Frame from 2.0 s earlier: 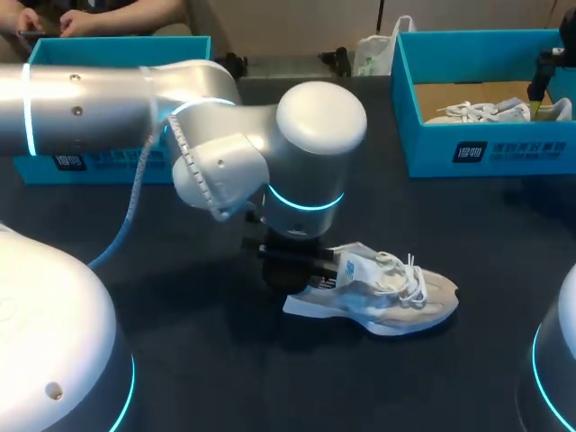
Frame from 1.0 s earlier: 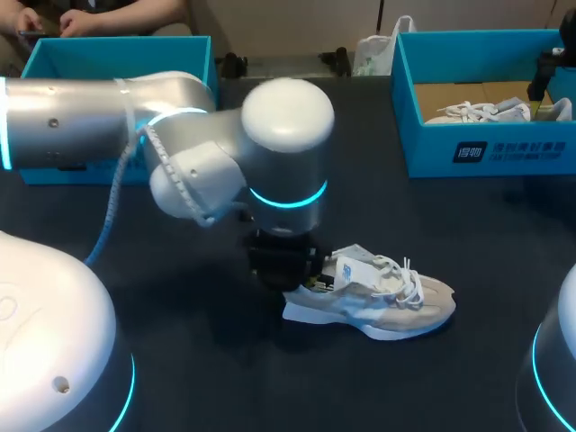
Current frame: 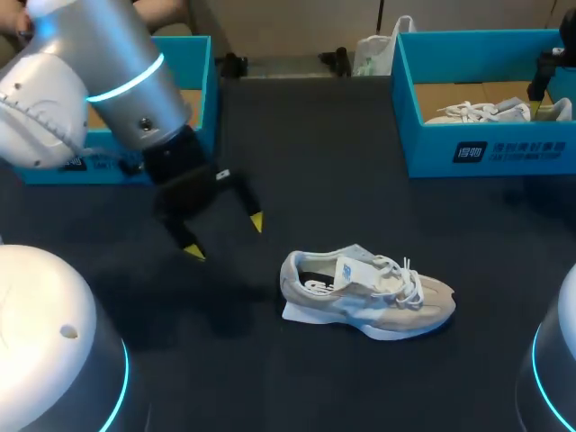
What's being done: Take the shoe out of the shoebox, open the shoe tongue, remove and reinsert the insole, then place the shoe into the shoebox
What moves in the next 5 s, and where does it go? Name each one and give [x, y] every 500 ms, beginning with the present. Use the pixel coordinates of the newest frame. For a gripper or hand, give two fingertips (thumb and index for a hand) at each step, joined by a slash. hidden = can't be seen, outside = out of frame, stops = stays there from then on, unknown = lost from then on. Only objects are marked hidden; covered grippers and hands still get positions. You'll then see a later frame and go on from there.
hand on the left: [34, 30]/[25, 40] [38, 29]/[27, 41] [43, 28]/[30, 42] [46, 27]/[32, 43] [47, 28]/[32, 43] [41, 30]/[31, 46] [25, 40]/[28, 57] [31, 45]/[25, 62] [36, 34]/[36, 46] [35, 27]/[38, 40] [34, 27]/[38, 41]
robot's left gripper: [257, 230]/[208, 254] [223, 228]/[184, 267] [215, 230]/[190, 274] [212, 241]/[199, 284] [224, 257]/[217, 297] [235, 255]/[229, 293] [264, 258]/[260, 295] [283, 263]/[278, 301] [298, 267]/[292, 306] [308, 268]/[302, 307] [316, 272]/[310, 310]

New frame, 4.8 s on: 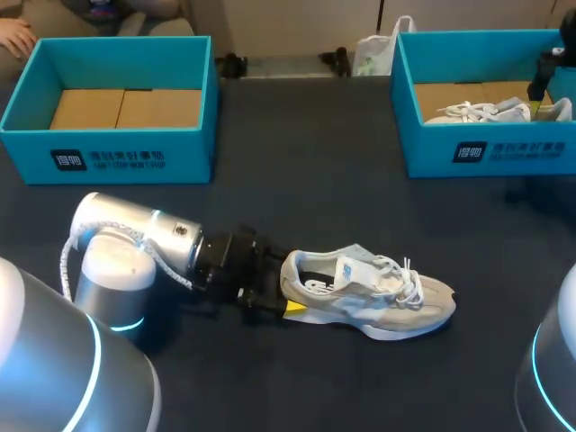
beige sneaker: [364, 294] [364, 294] [364, 286] [360, 284] stops
robot's right gripper: [535, 115]/outside [535, 115]/outside [535, 115]/outside [535, 115]/outside [534, 116]/outside [477, 153]/[529, 161] [469, 168]/[522, 176] [383, 221]/[437, 233] [374, 225]/[427, 236] [336, 243]/[390, 247] [322, 258]/[375, 257]

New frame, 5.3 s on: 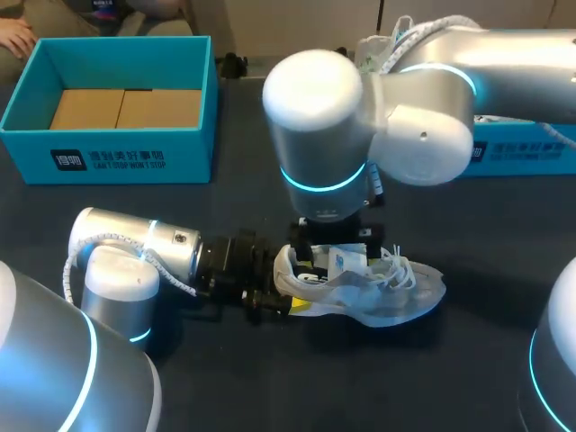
robot's right gripper: [315, 265]/[366, 263] [312, 271]/[361, 265] [328, 274]/[376, 265] [349, 269]/[382, 265] [368, 266]/[377, 267] [397, 264]/[399, 264] [405, 264]/[406, 265] [420, 270]/[421, 270] [419, 273]/[431, 276] [436, 255]/[458, 256] [417, 229]/[438, 223]

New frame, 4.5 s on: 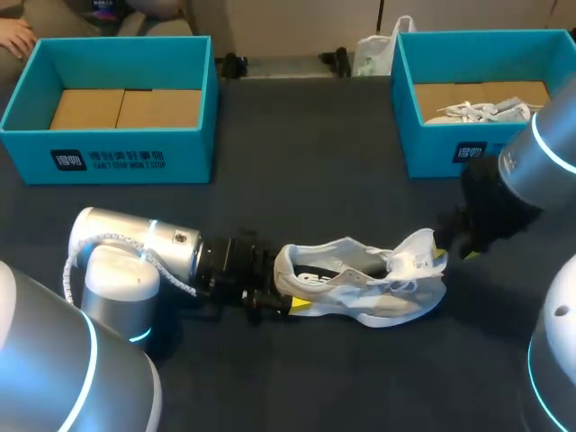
robot's right gripper: [436, 255]/[458, 256] [417, 229]/[438, 223] [373, 226]/[376, 224] [357, 229]/[357, 229] [331, 245]/[331, 245] [314, 256]/[314, 256] [320, 260]/[320, 260] [319, 270]/[319, 270] [342, 275]/[342, 275] [361, 281]/[360, 271] [357, 283]/[357, 272]

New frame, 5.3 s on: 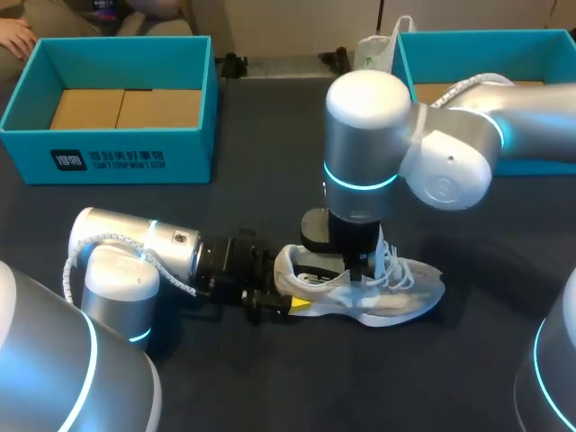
black insole with white logo: [354, 284] [353, 286] [353, 288] [353, 288] [353, 286] [353, 284] [356, 274] [347, 271] [339, 268] [331, 265] [331, 265]
robot's right gripper: [352, 286]/[352, 274] [349, 291]/[349, 281] [348, 293]/[349, 282] [346, 300]/[347, 288] [347, 298]/[347, 297] [346, 297]/[346, 296] [362, 274]/[362, 273] [349, 264]/[349, 263] [332, 259]/[330, 253] [334, 261]/[327, 231] [325, 257]/[318, 231]

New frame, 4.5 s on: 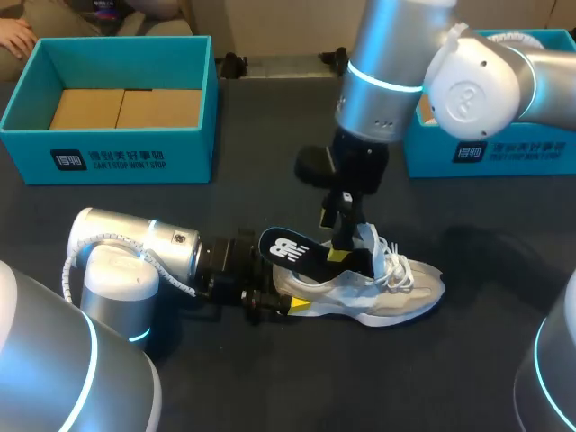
black insole with white logo: [331, 265] [331, 265] [331, 265] [331, 265] [331, 265] [331, 265] [332, 264] [329, 261] [313, 248] [303, 225] [292, 192]
robot's right gripper: [334, 261]/[327, 231] [325, 257]/[318, 231] [319, 253]/[312, 231] [314, 251]/[308, 237] [312, 258]/[307, 250] [310, 264]/[306, 257] [316, 270]/[309, 263] [309, 266]/[308, 265] [289, 249]/[288, 249] [268, 223]/[267, 222] [276, 200]/[275, 200]

